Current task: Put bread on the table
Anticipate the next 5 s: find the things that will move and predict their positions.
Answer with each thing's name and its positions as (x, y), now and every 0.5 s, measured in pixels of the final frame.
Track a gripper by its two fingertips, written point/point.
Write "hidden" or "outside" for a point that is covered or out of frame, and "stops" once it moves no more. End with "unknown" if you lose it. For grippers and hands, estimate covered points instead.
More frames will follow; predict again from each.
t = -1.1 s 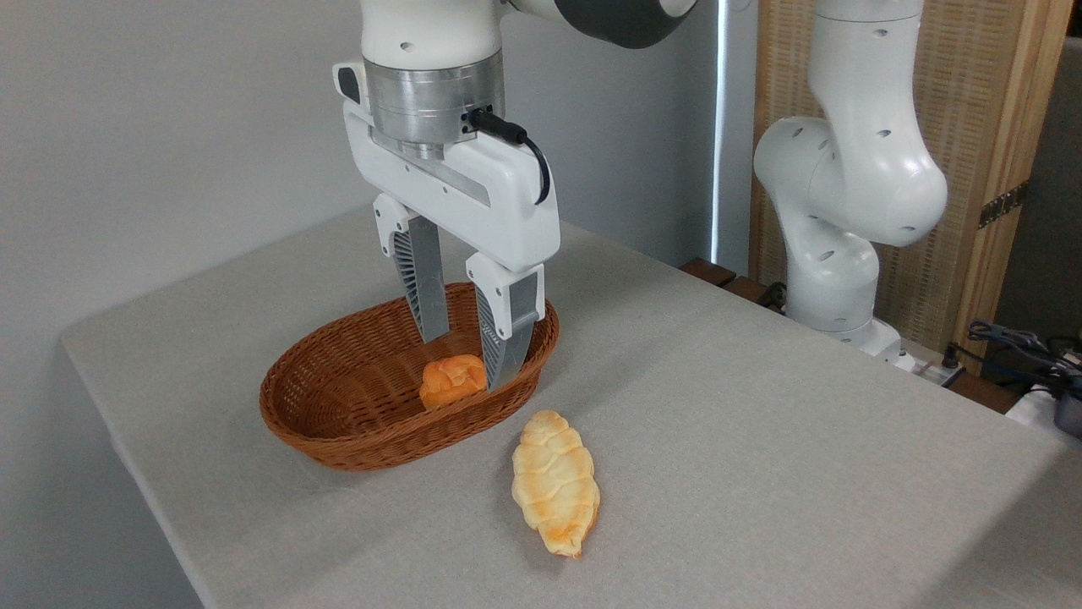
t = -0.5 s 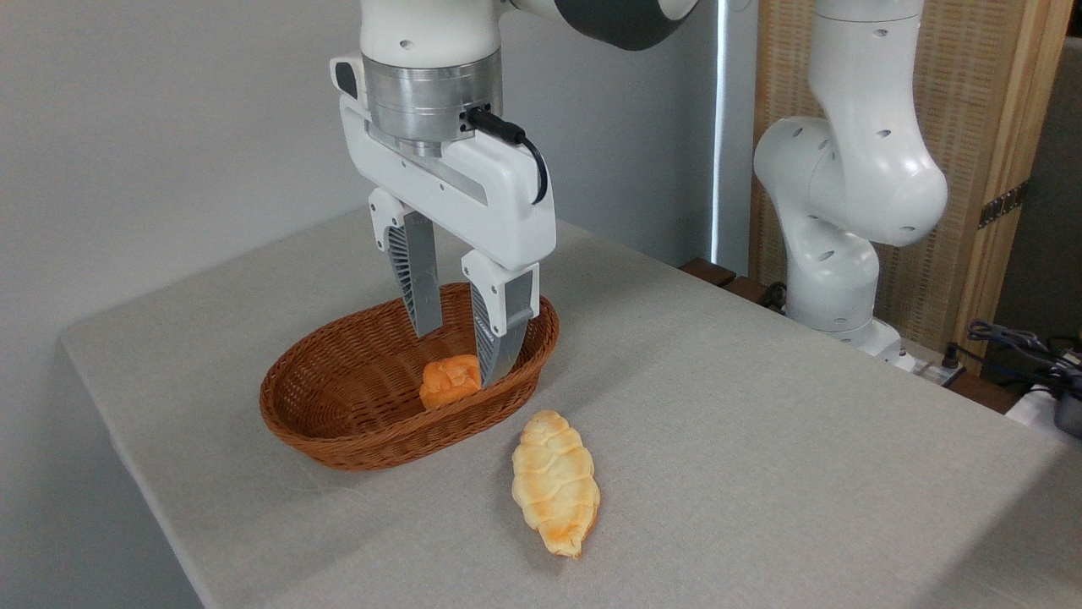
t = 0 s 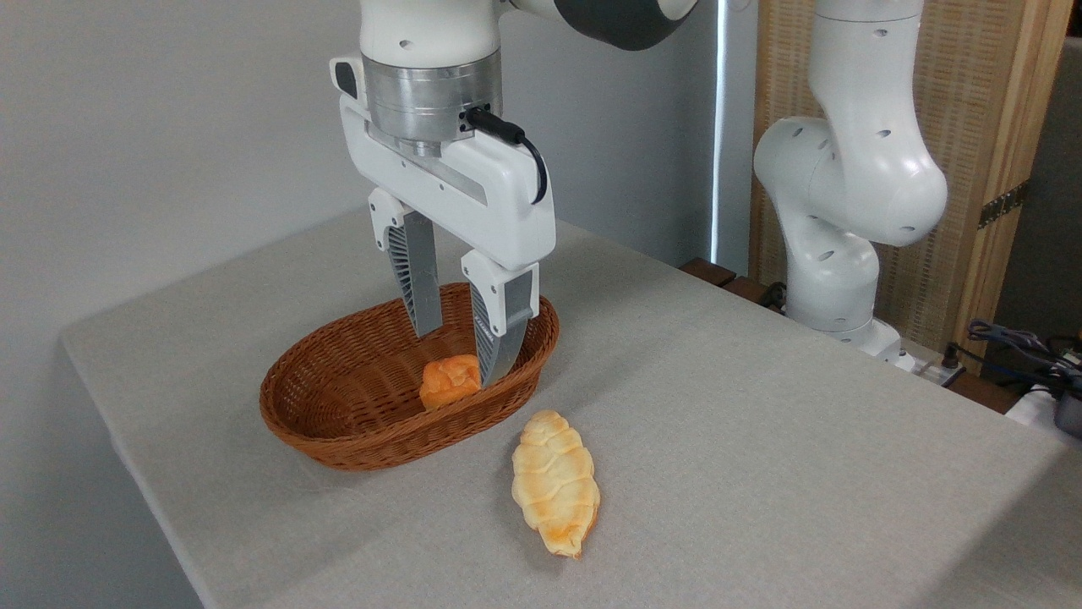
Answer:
round orange bread roll: (458, 387) (458, 387) (458, 387) (458, 387) (458, 388) (456, 391) (453, 391) (438, 386) (406, 380) (409, 390) (460, 463)
robot gripper: (428, 333)/(492, 384) (416, 318)/(468, 368) (411, 311)/(451, 360) (431, 334)/(459, 382) (447, 356)/(464, 400) (449, 375)/(460, 403) (448, 383)/(456, 401) (431, 375)/(441, 390) (394, 365)/(412, 380) (387, 370)/(417, 390) (388, 372)/(435, 403)

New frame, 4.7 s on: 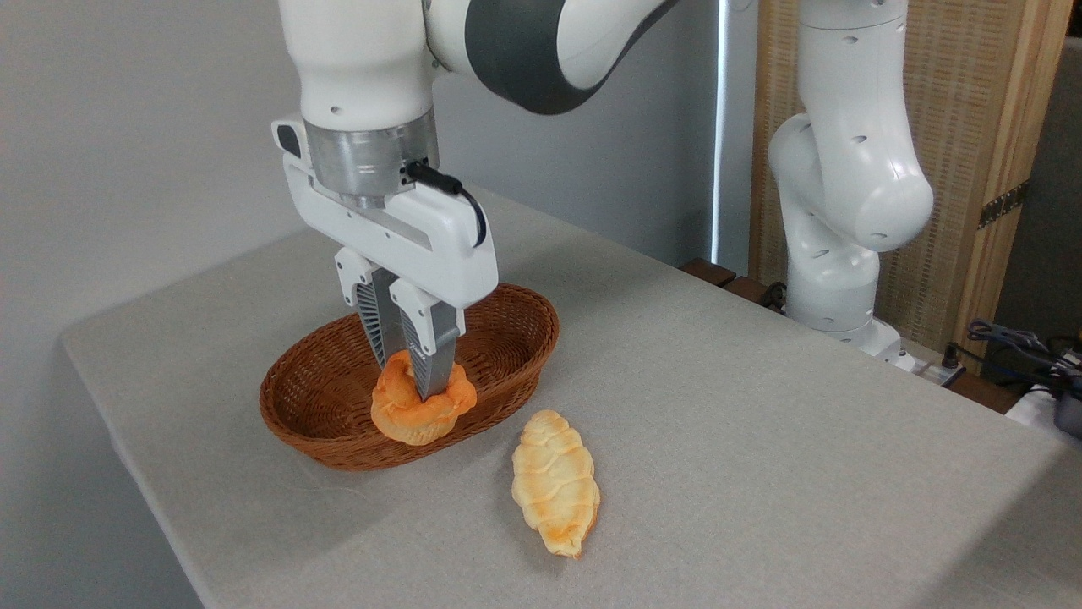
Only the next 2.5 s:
round orange bread roll: (421, 399) (486, 505) (518, 564) (507, 557) stops
robot gripper: (394, 376)/(429, 399) (384, 370)/(439, 406) (380, 369)/(447, 412) (379, 369)/(448, 413) (374, 363)/(440, 407) (372, 360)/(436, 404)

